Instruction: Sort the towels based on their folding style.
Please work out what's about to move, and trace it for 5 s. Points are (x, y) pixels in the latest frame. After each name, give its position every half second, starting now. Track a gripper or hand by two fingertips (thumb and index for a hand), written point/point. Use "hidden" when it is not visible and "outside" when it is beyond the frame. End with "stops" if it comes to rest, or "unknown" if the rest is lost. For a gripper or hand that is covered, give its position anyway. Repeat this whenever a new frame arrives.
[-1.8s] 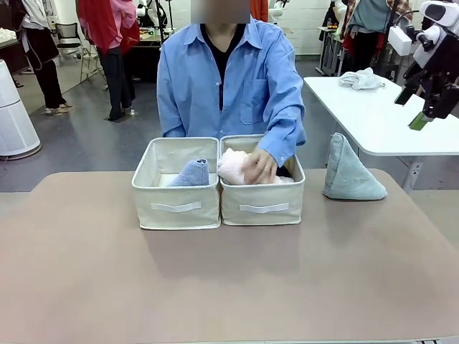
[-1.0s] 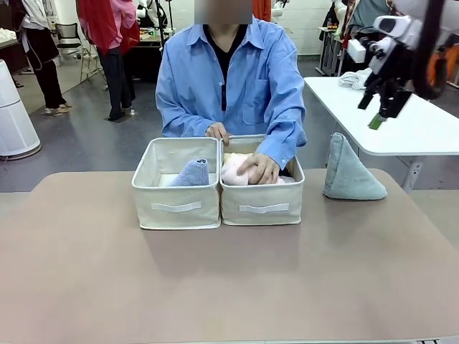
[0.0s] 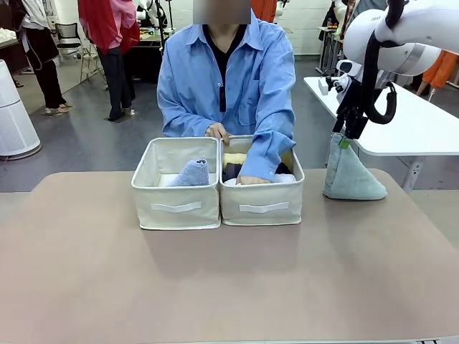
green triangle-folded towel: (351, 172) (351, 172) (351, 172) (351, 172) (359, 155) (372, 128) (381, 99) (359, 90) (318, 95) (276, 99) (252, 98)
hand on the right: (236, 185)/(248, 199) (229, 149)/(234, 158) outside outside outside outside outside outside outside outside outside
robot's right gripper: (336, 133)/(342, 148) (336, 141)/(342, 155) (332, 152)/(336, 161) (332, 153)/(336, 160) (334, 157)/(335, 159) (349, 130)/(351, 133) (368, 62)/(370, 65) (366, 63)/(368, 66) (340, 64)/(342, 67) (255, 73)/(255, 76) (226, 67)/(225, 70)

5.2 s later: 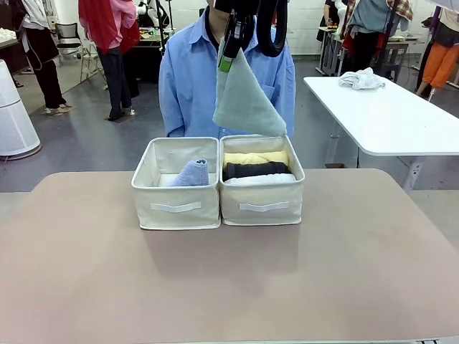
green triangle-folded towel: (244, 97) (243, 97) (214, 103) (192, 114) (179, 128) (178, 137) (176, 147) (176, 159) (176, 167) (176, 169) (175, 171)
robot's right gripper: (224, 68)/(224, 70) (225, 68)/(225, 71) (189, 75)/(189, 78) (172, 81)/(171, 84) (160, 97)/(159, 100) (157, 108)/(156, 111) (157, 120)/(155, 123) (156, 137)/(155, 139) (157, 152)/(156, 155) (157, 152)/(156, 154) (153, 157)/(152, 160)

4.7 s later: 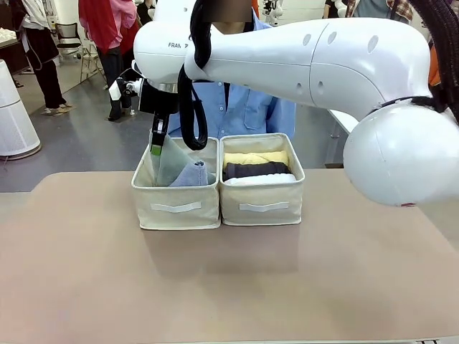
green triangle-folded towel: (176, 169) (175, 173) (174, 177) stops
robot's right gripper: (156, 152)/(155, 155) (152, 163)/(152, 166) (151, 172)/(150, 175) (149, 168)/(147, 179) (150, 163)/(147, 180) (149, 160)/(146, 178) (146, 145)/(142, 163) (160, 134)/(157, 153) (241, 137)/(234, 160) (299, 153)/(290, 179) (302, 154)/(292, 179)

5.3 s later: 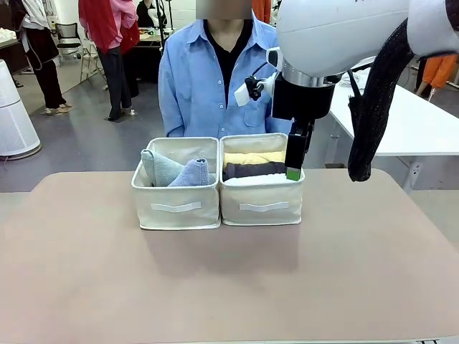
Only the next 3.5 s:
robot's right gripper: (303, 152)/(294, 177) (355, 118)/(359, 138) (380, 116)/(397, 134) (395, 101)/(412, 117) (438, 85)/outside (451, 86)/outside stops

